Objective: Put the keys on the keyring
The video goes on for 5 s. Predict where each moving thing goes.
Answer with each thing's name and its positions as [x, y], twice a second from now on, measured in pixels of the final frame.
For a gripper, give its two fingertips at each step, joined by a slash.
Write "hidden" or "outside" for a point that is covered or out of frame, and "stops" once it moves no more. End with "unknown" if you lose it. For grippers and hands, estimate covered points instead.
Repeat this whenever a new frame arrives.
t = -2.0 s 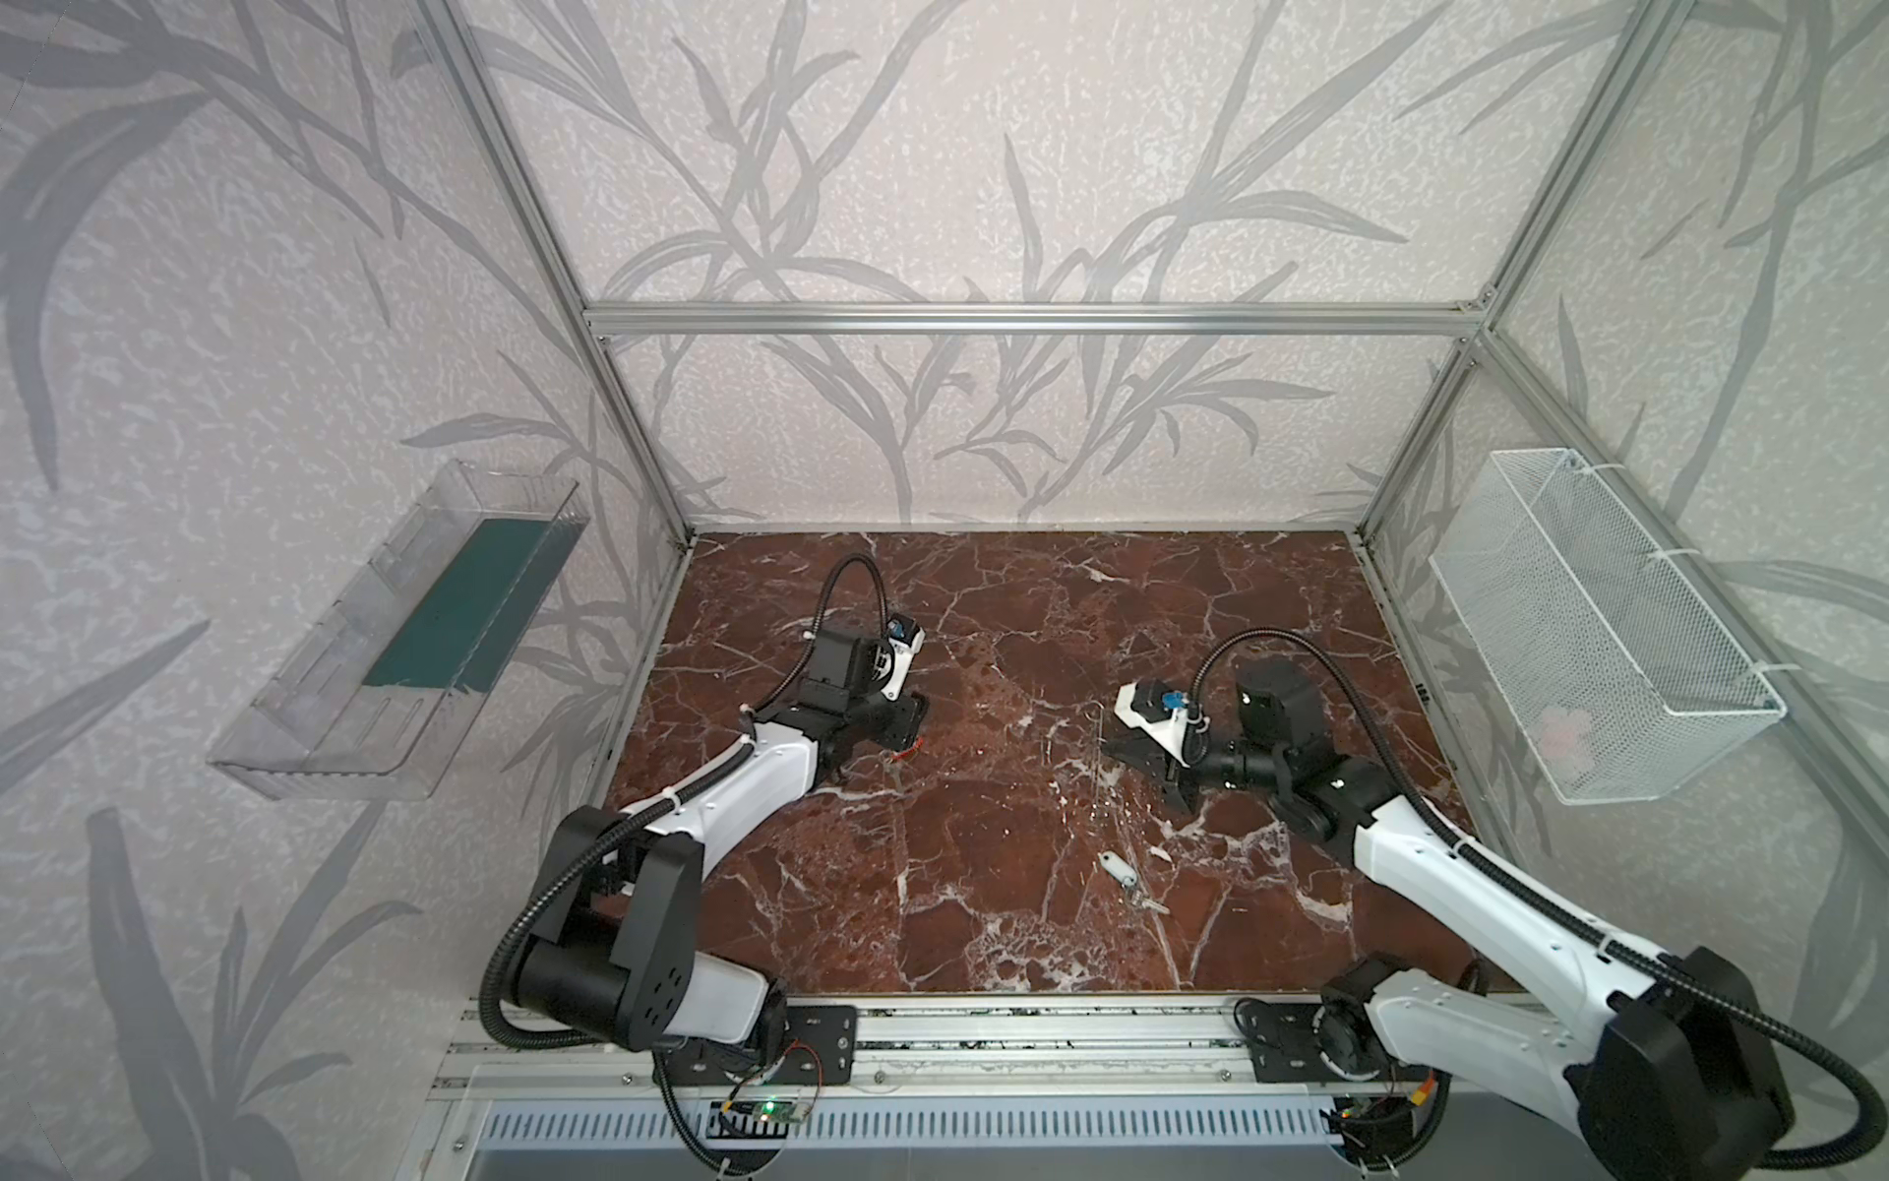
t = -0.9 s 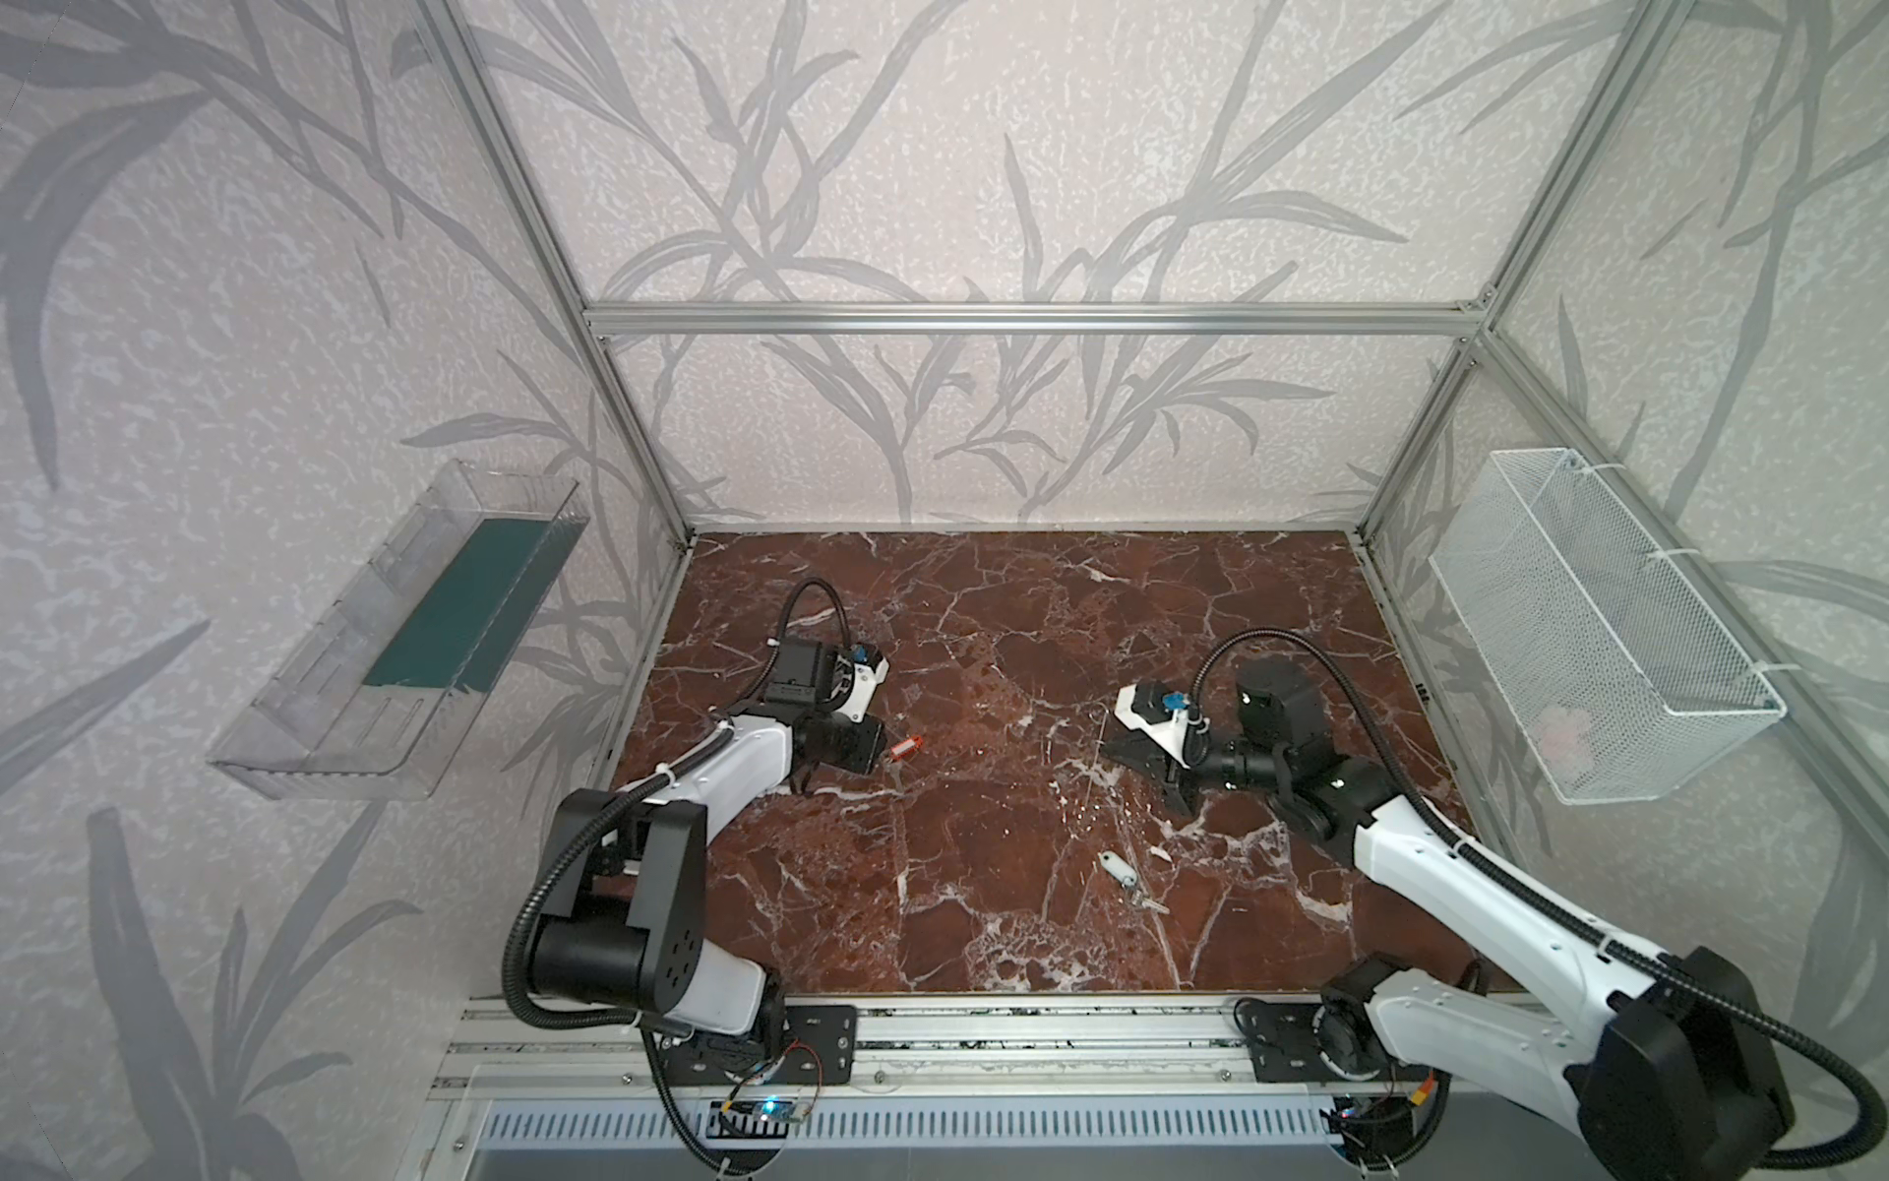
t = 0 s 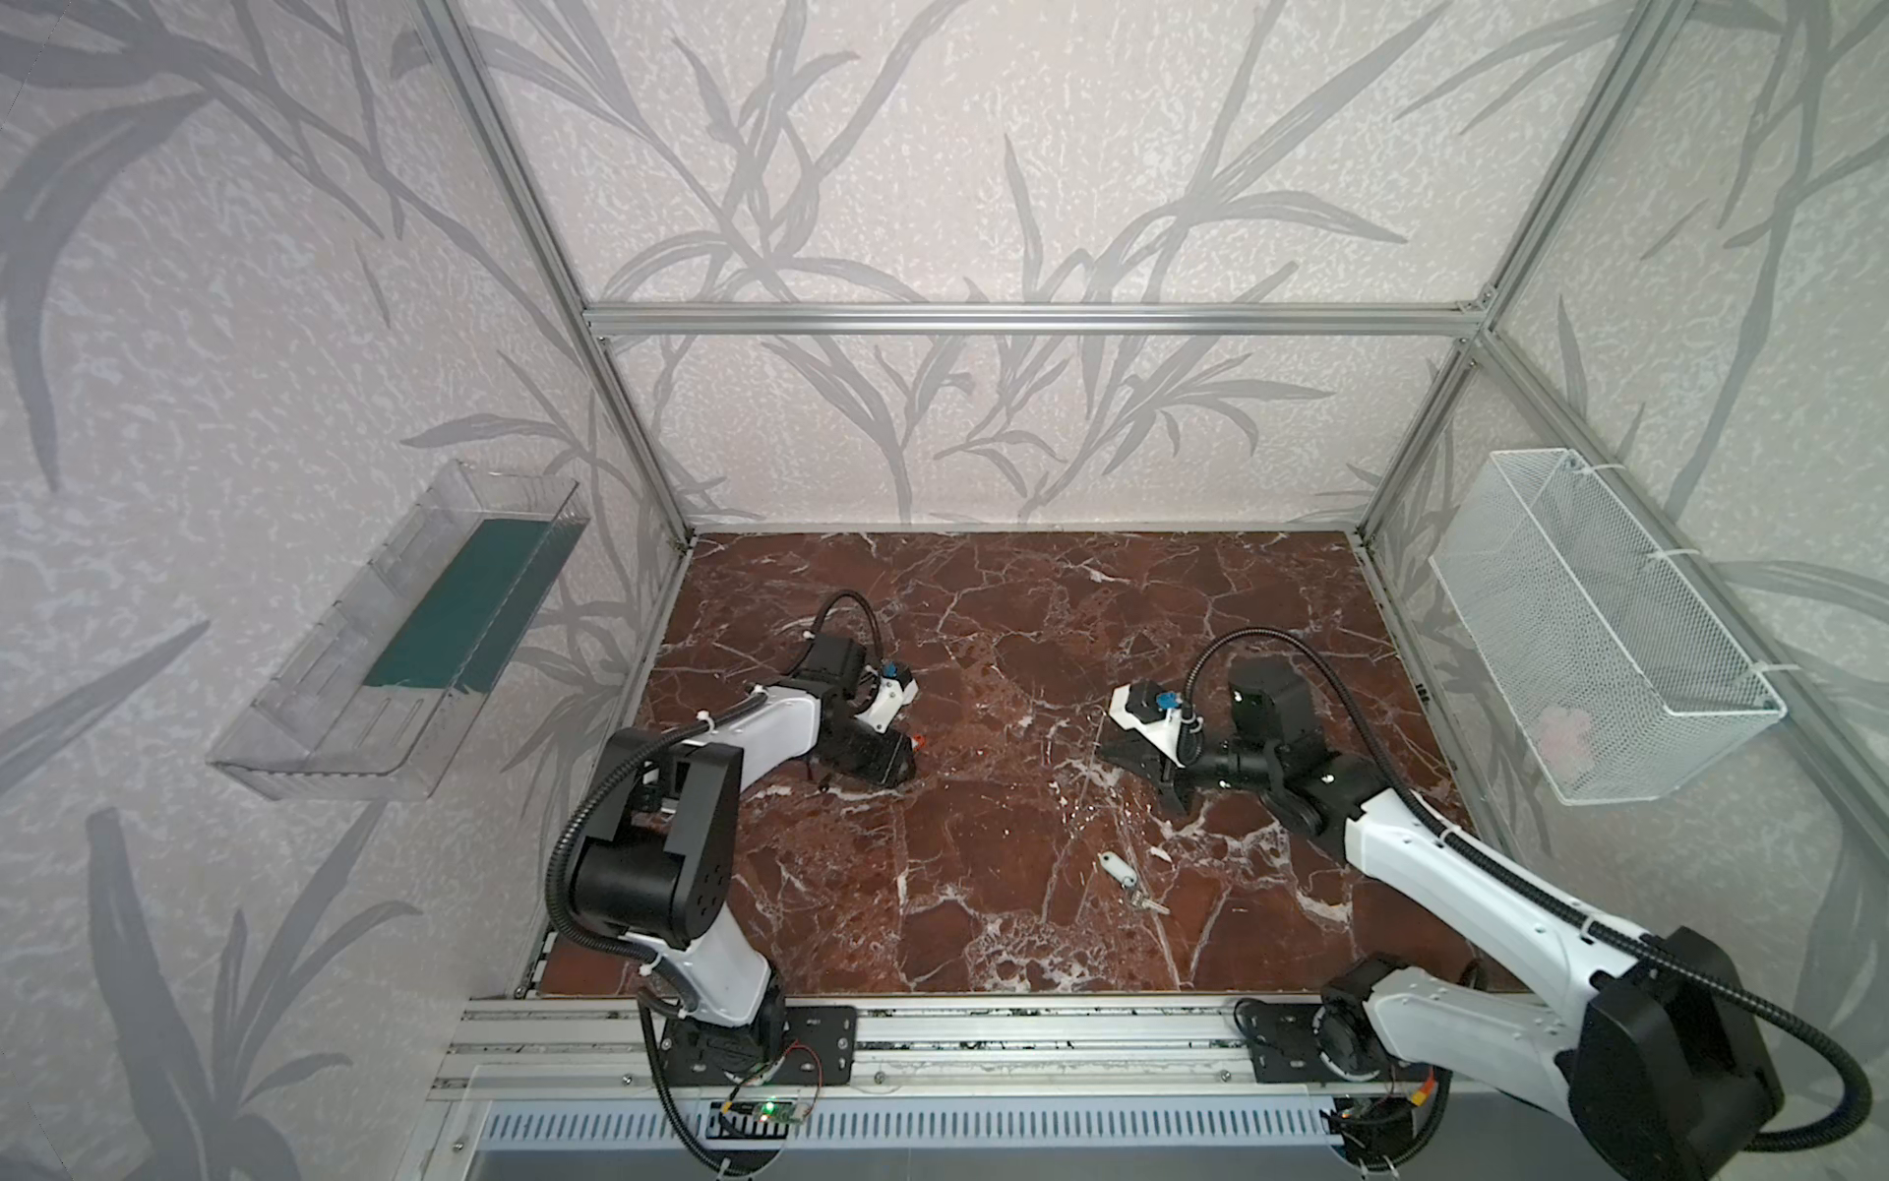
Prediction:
left gripper: [897, 785]/[912, 771] [930, 788]/[944, 777] [906, 774]/[922, 760] [905, 752]/[923, 737] [903, 757]/[934, 730] [900, 764]/[939, 729] [909, 774]/[943, 738] [912, 777]/[944, 744] stops

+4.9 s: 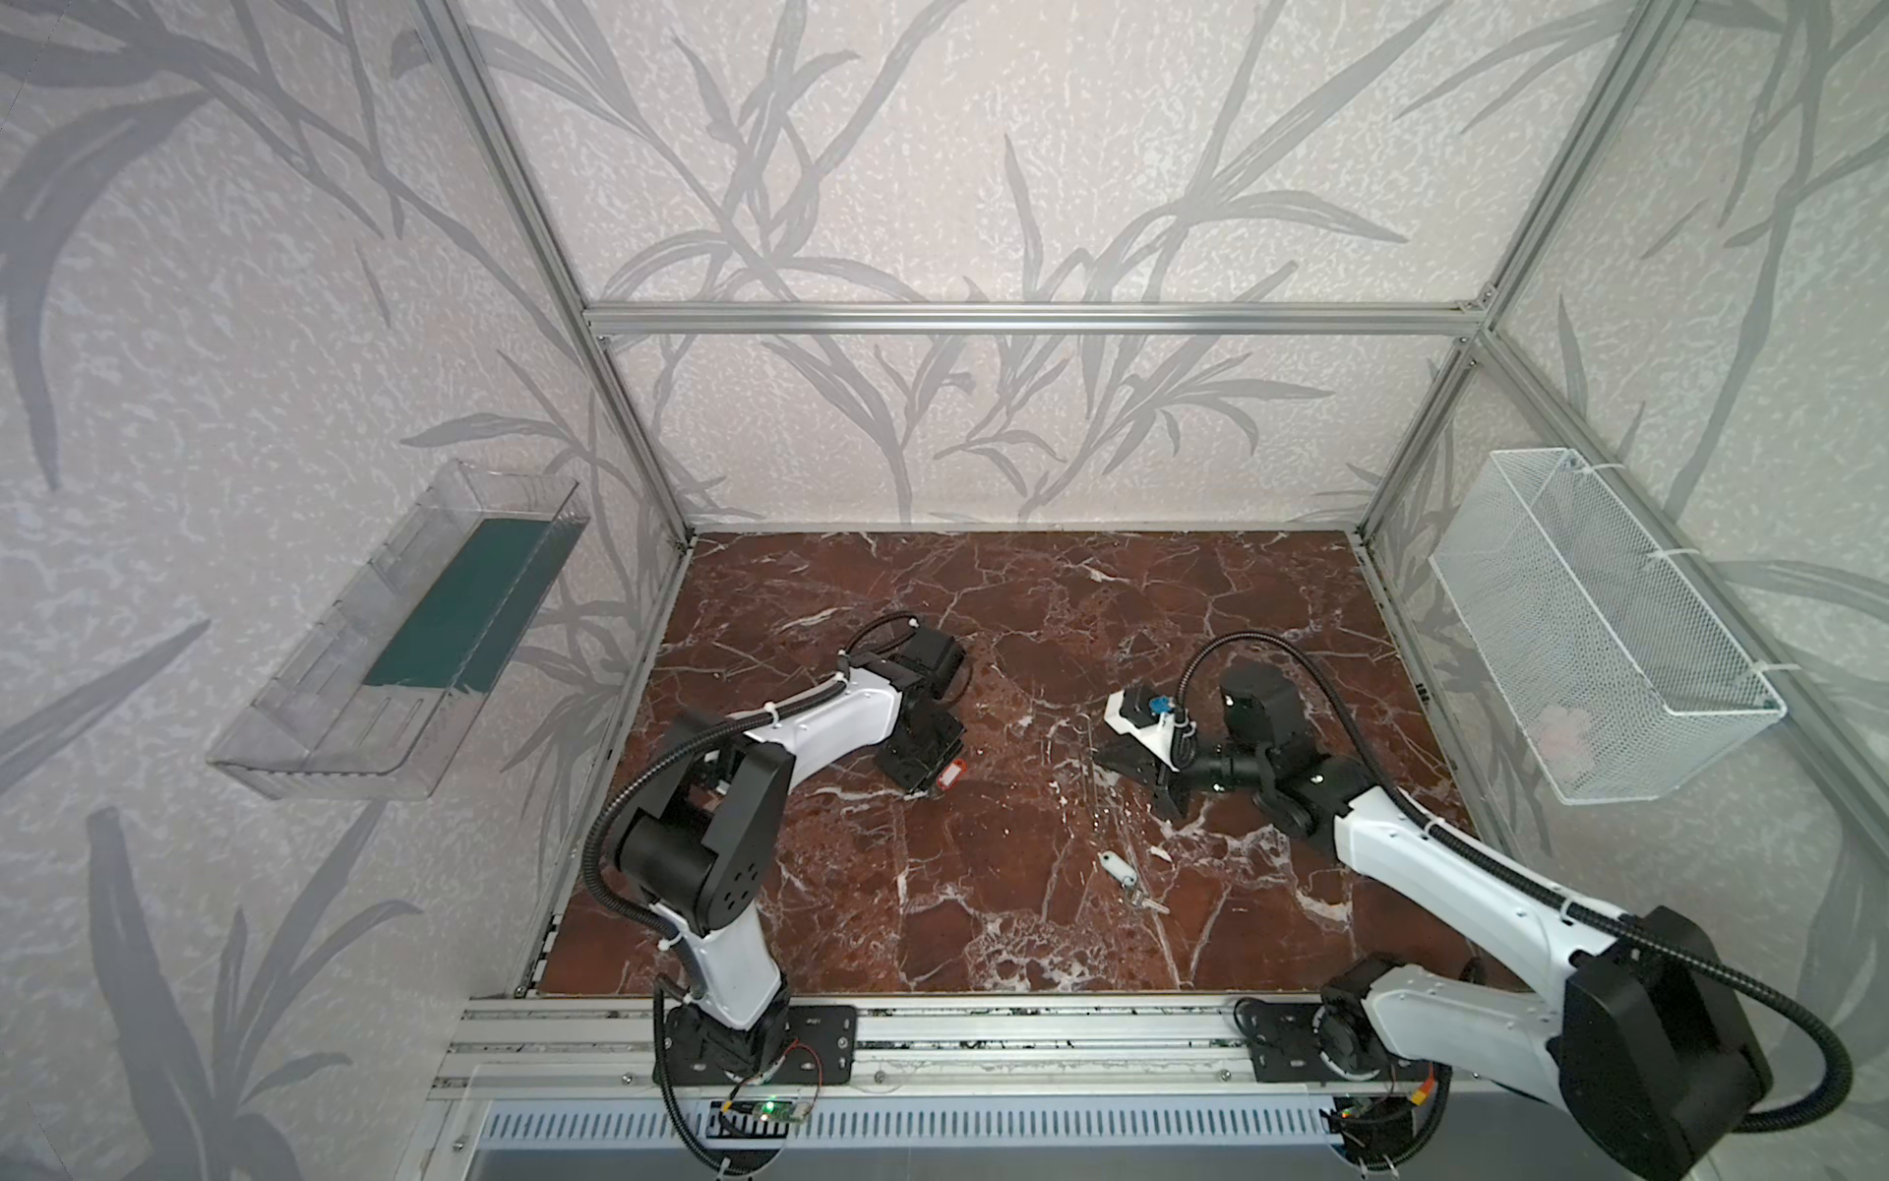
left gripper: [921, 794]/[953, 759] [918, 712]/[944, 712] [909, 800]/[933, 791] [914, 800]/[937, 794] [918, 800]/[941, 797] [934, 798]/[953, 794] [954, 801]/[969, 794] [977, 806]/[990, 797] [988, 811]/[1003, 802] [959, 807]/[976, 796] [956, 799]/[974, 791]

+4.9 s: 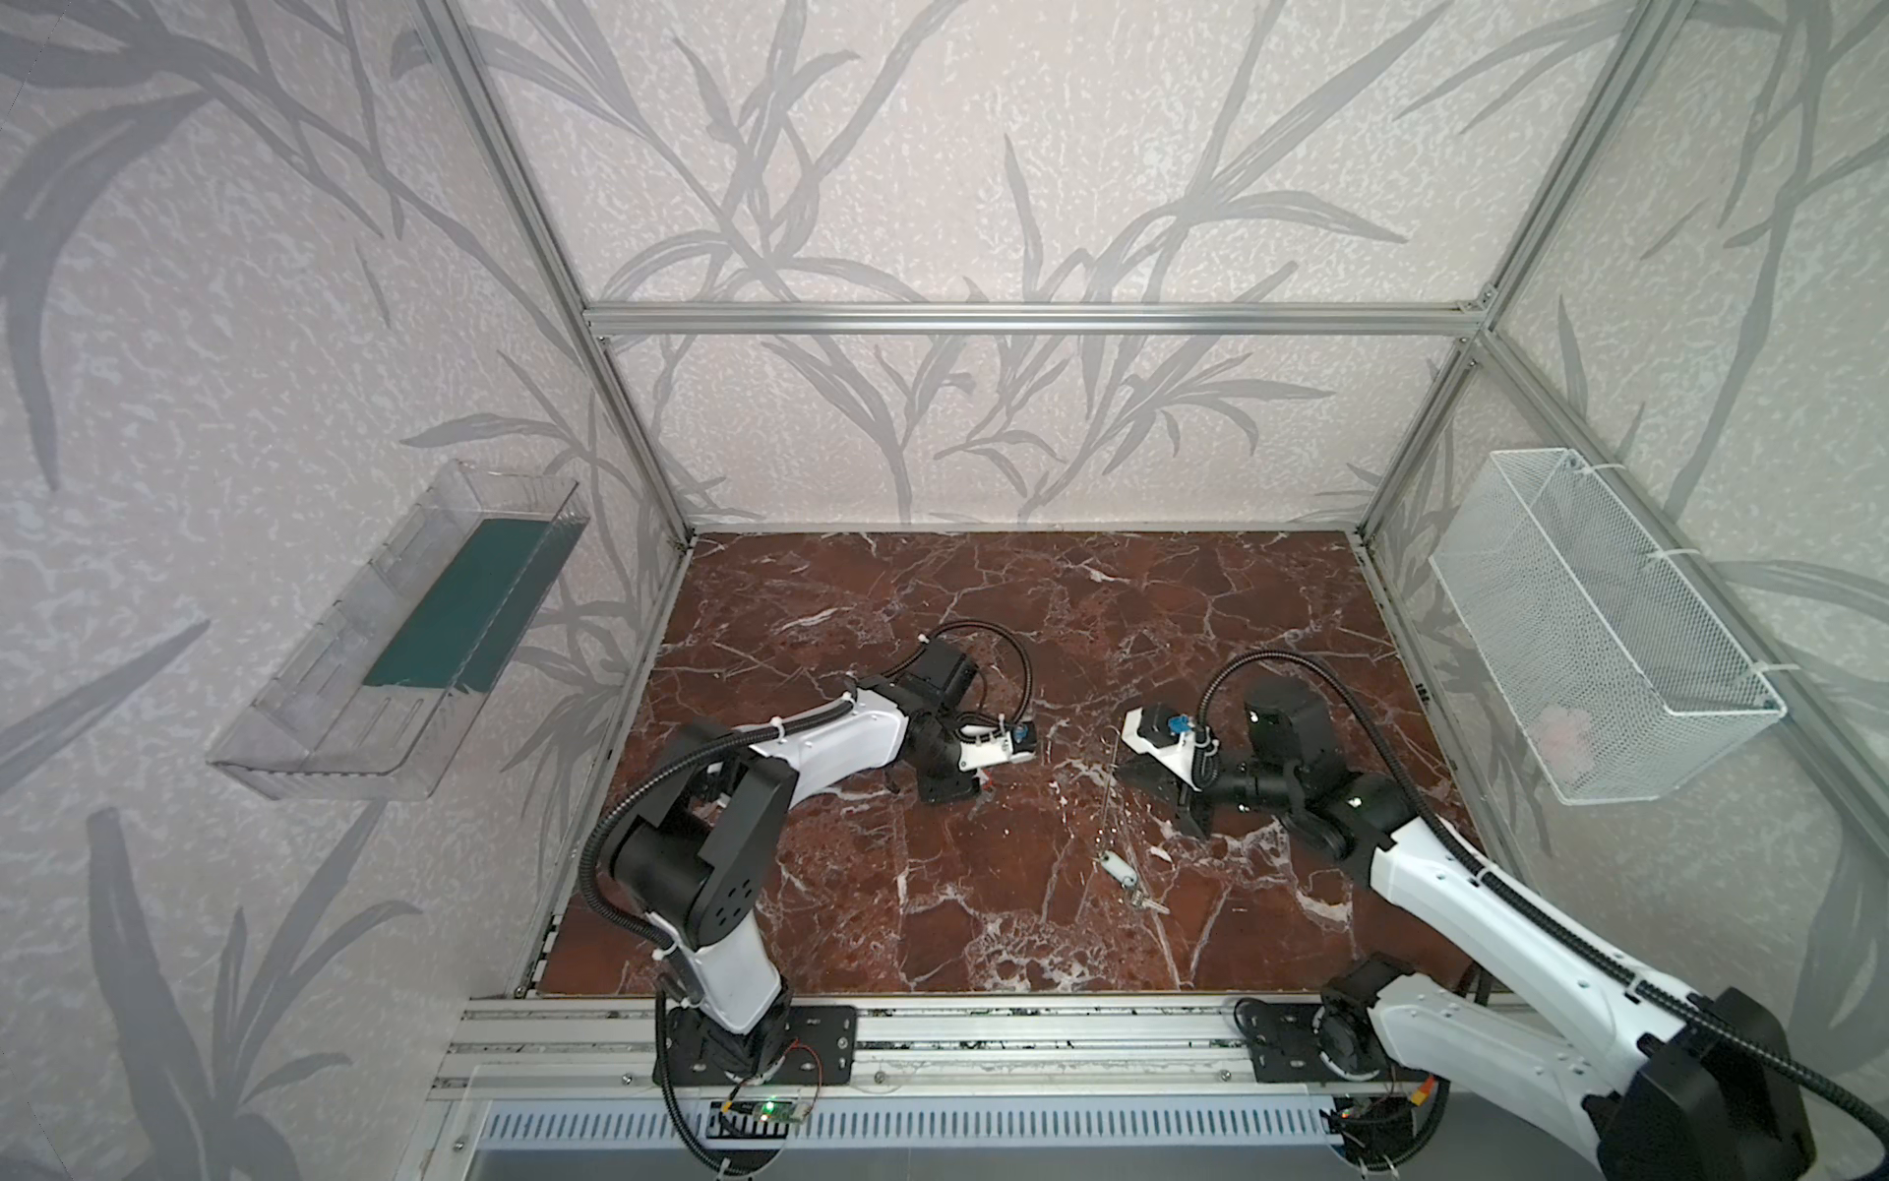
left gripper: [956, 800]/[974, 791] [956, 796]/[974, 789] [956, 792]/[974, 786] [957, 793]/[975, 787] [959, 796]/[976, 790] [964, 797]/[980, 791] [974, 795]/[988, 788] [988, 787]/[999, 778] [1005, 768]/[1013, 759] [1049, 758]/[1055, 749] [1070, 751]/[1074, 742]

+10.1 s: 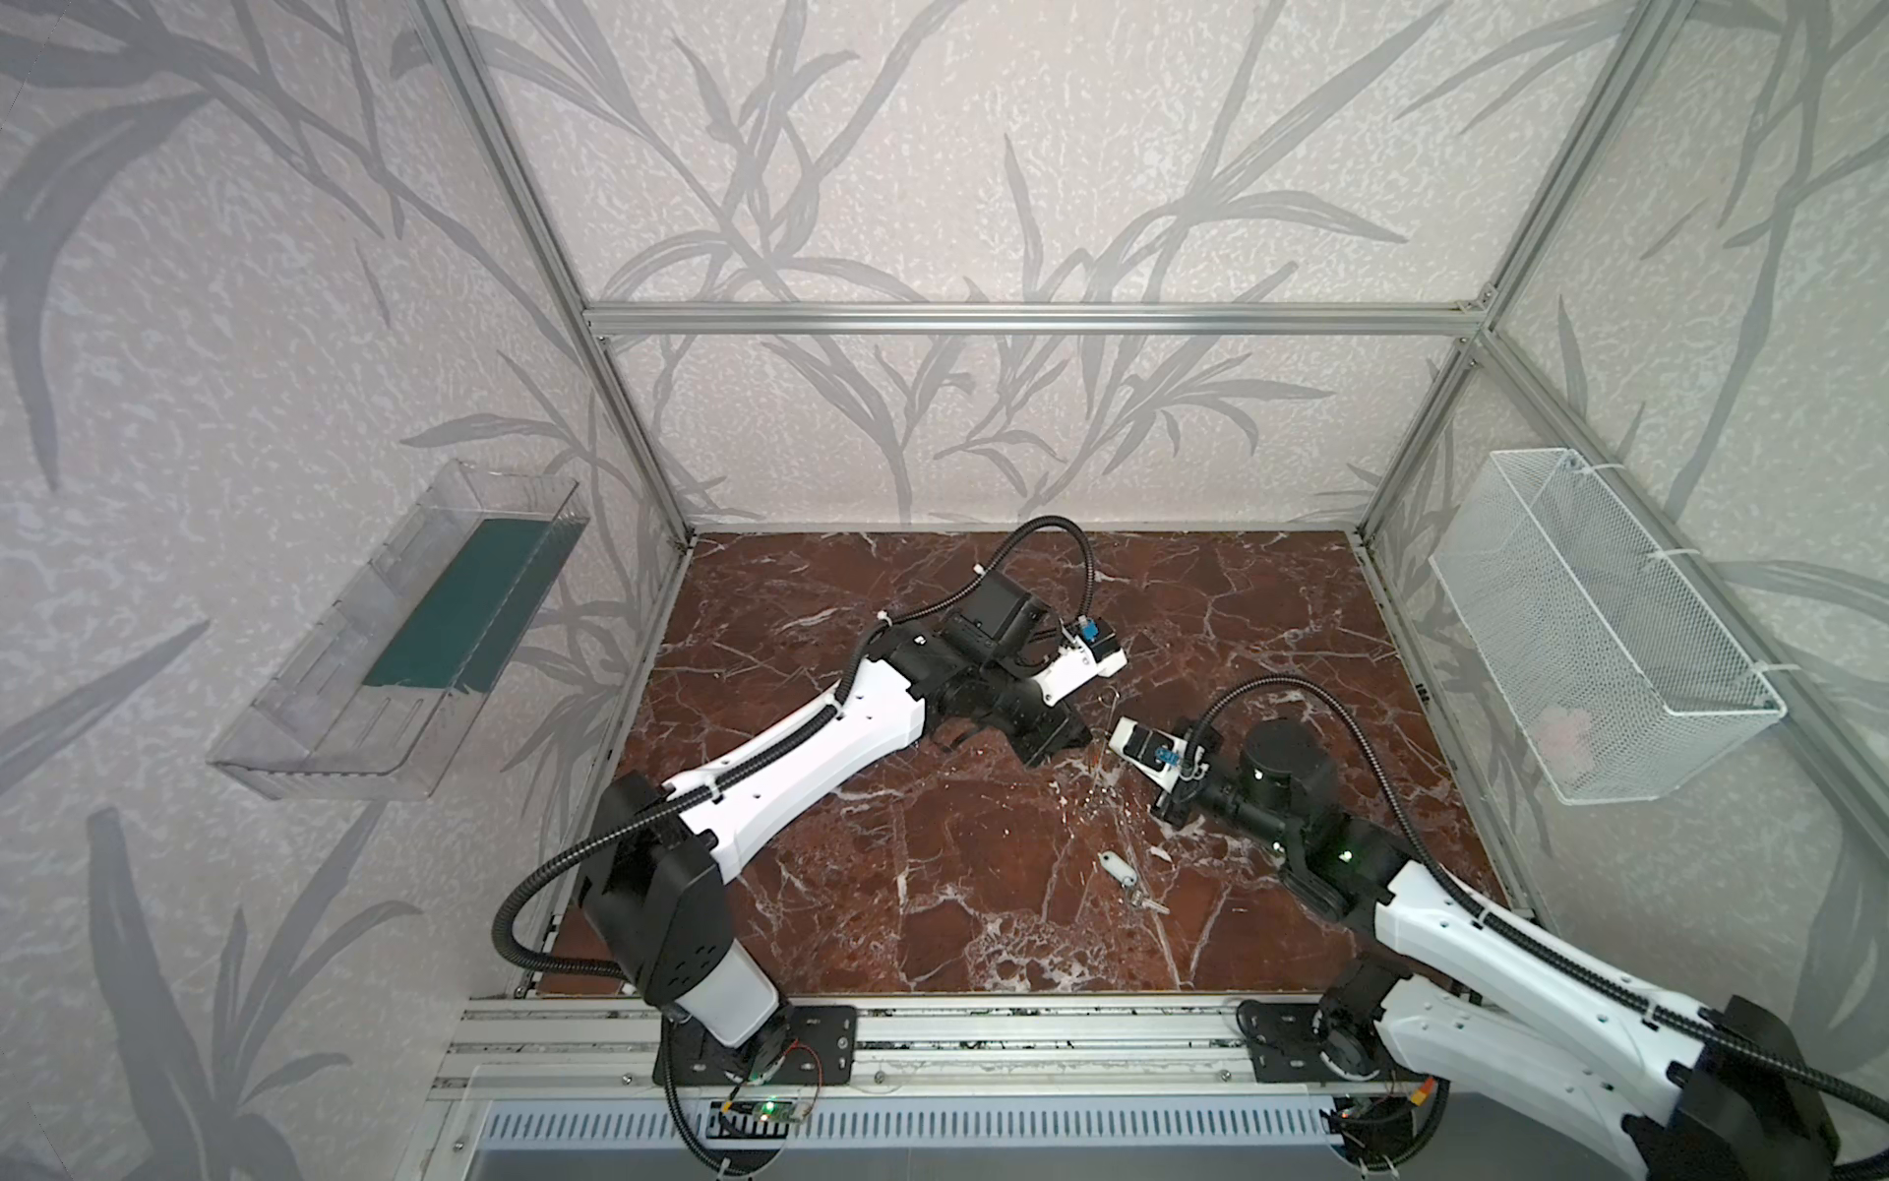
large metal keyring: [1116, 777] [1107, 762] [1104, 759] [1088, 770] [1072, 781] [1066, 785] stops
right gripper: [1125, 750]/[1125, 744] [1122, 747]/[1125, 741] [1113, 747]/[1116, 741] [1097, 749]/[1098, 744] [1081, 752]/[1081, 746] [1074, 753]/[1074, 747] stops

